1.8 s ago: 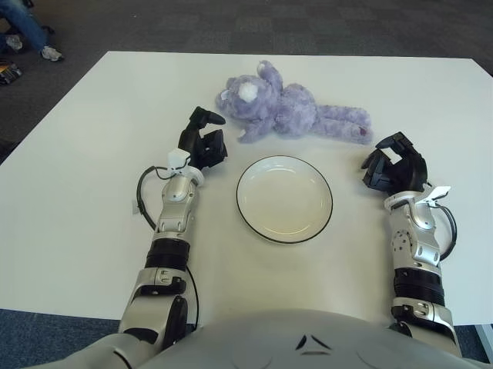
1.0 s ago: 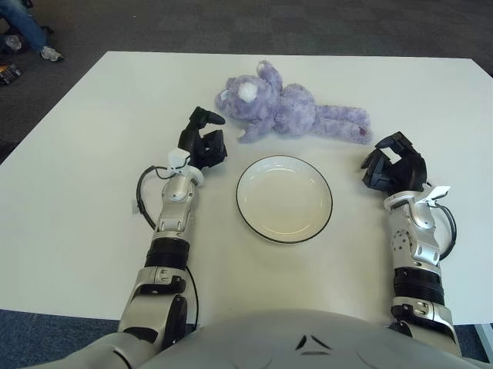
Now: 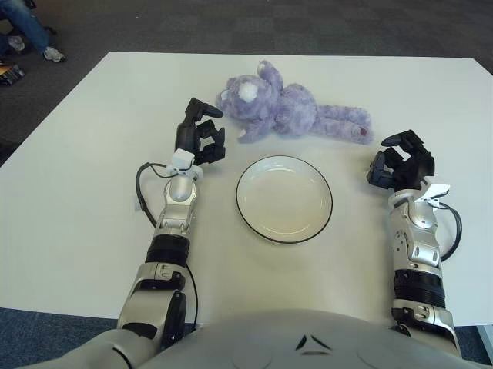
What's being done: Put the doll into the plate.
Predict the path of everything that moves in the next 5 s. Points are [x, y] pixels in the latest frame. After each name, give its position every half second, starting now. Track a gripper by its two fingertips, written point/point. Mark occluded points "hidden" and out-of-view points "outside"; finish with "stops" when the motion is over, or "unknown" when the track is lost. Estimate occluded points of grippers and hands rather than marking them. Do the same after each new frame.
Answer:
left gripper: [223, 128]/[223, 115] [226, 132]/[223, 116] [229, 136]/[223, 118] [227, 130]/[218, 87] [225, 124]/[216, 63] [228, 119]/[222, 47] [236, 113]/[233, 35] [248, 118]/[252, 45] [254, 116]/[260, 48] [255, 119]/[264, 56] [254, 121]/[265, 61]
right gripper: [380, 151]/[381, 144] [373, 146]/[377, 136] [366, 141]/[373, 129] [350, 142]/[365, 106] [341, 143]/[356, 89] [333, 139]/[342, 77] [324, 133]/[328, 69] [313, 131]/[315, 71] [310, 128]/[310, 72] [310, 123]/[310, 69] [310, 118]/[313, 63]

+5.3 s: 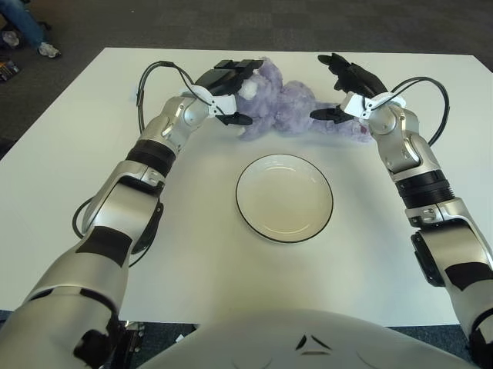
left gripper: [253, 121]/[263, 62] [255, 118]/[265, 55] [256, 118]/[265, 57] [256, 120]/[265, 60] [256, 122]/[264, 66] [255, 123]/[263, 70] [255, 124]/[262, 71] [256, 123]/[261, 73] [253, 121]/[258, 75] [253, 121]/[257, 78] [254, 120]/[258, 80]
right gripper: [310, 115]/[317, 57] [307, 111]/[321, 45] [306, 115]/[319, 50] [303, 119]/[311, 59] [300, 124]/[307, 69] [298, 126]/[303, 74] [298, 126]/[303, 76] [299, 126]/[306, 78] [298, 129]/[308, 84] [300, 129]/[309, 87] [300, 128]/[311, 89]

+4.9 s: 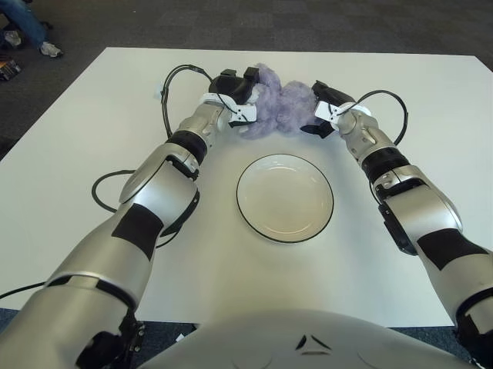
purple plush doll: [288, 107] [289, 108] [290, 109] [289, 109] [290, 107] [292, 102] [295, 98] [299, 87] [302, 81] [303, 82] [304, 90]
left gripper: [253, 120]/[258, 80] [255, 119]/[257, 81] [256, 119]/[258, 82] [253, 118]/[256, 83] [252, 116]/[255, 82] [251, 113]/[256, 78] [251, 110]/[257, 73] [252, 101]/[259, 62] [252, 95]/[260, 54] [250, 97]/[260, 53] [248, 105]/[259, 62]
right gripper: [300, 128]/[311, 88] [301, 127]/[313, 90] [304, 128]/[313, 91] [305, 128]/[313, 90] [306, 125]/[314, 87] [309, 121]/[317, 82] [312, 116]/[321, 76] [316, 108]/[327, 65] [319, 105]/[331, 57] [322, 108]/[332, 55] [324, 117]/[333, 62]

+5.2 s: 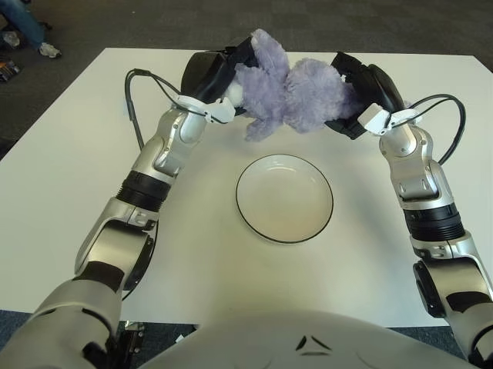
purple plush doll: [304, 95] [303, 108] [306, 116] [307, 127] [308, 135] [308, 145] [309, 154] [309, 158] [310, 160] [311, 162] [313, 164]
left gripper: [246, 109]/[258, 66] [242, 122]/[254, 79] [243, 130]/[256, 87] [243, 142]/[257, 99] [242, 151]/[258, 108] [241, 159]/[259, 118] [242, 168]/[260, 127] [242, 174]/[262, 133] stops
right gripper: [325, 122]/[333, 66] [324, 136]/[331, 79] [327, 145]/[335, 88] [329, 156]/[336, 98] [331, 165]/[335, 106] [331, 173]/[334, 115] [331, 181]/[332, 124] [332, 185]/[332, 128] [333, 188]/[333, 130] [335, 190]/[334, 131] [337, 193]/[335, 132]

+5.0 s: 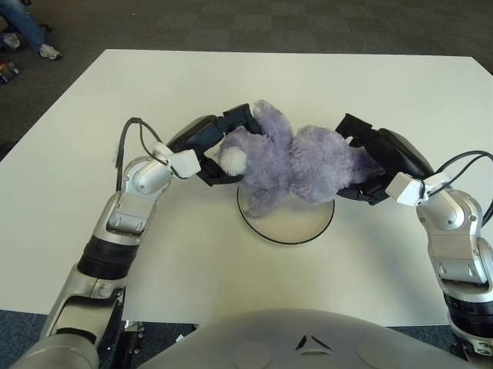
purple plush doll: [313, 164] [316, 166] [318, 170] [321, 174] [327, 178] stops
left gripper: [244, 176]/[262, 135] [247, 179]/[266, 129] [246, 183]/[269, 127] [244, 186]/[272, 128] [244, 181]/[274, 121] [239, 153]/[262, 97] [228, 123]/[236, 69] [221, 108]/[222, 59] [216, 101]/[218, 63] [211, 94]/[213, 66] [206, 90]/[209, 70]
right gripper: [337, 193]/[335, 132] [337, 194]/[327, 129] [338, 193]/[325, 128] [339, 190]/[327, 127] [345, 191]/[332, 125] [358, 184]/[346, 114] [373, 167]/[365, 96] [384, 150]/[381, 82] [391, 133]/[389, 82] [399, 117]/[398, 83] [407, 104]/[406, 86]

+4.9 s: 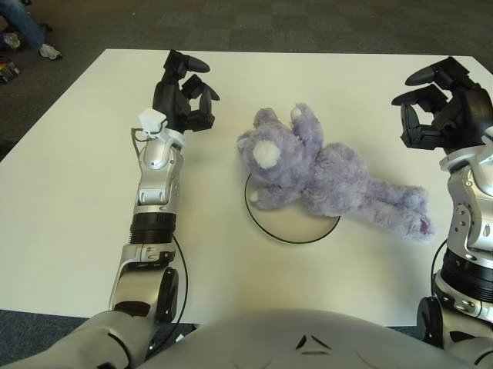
left gripper: [206, 88]/[210, 69] [206, 94]/[209, 75] [209, 101]/[212, 86] [210, 106]/[214, 94] [211, 111]/[216, 102] [212, 118]/[217, 109] [215, 126]/[220, 117] [218, 131]/[224, 121] [222, 133]/[228, 121] [226, 135]/[231, 122] [226, 135]/[231, 122]
right gripper: [405, 104]/[405, 83] [415, 103]/[411, 96] [410, 110]/[405, 106] [400, 118]/[396, 114] [389, 126]/[387, 121] [380, 134]/[379, 127] [377, 140]/[375, 133] [379, 142]/[375, 137] [383, 142]/[378, 139] [386, 141]/[383, 138] [388, 139]/[386, 137]

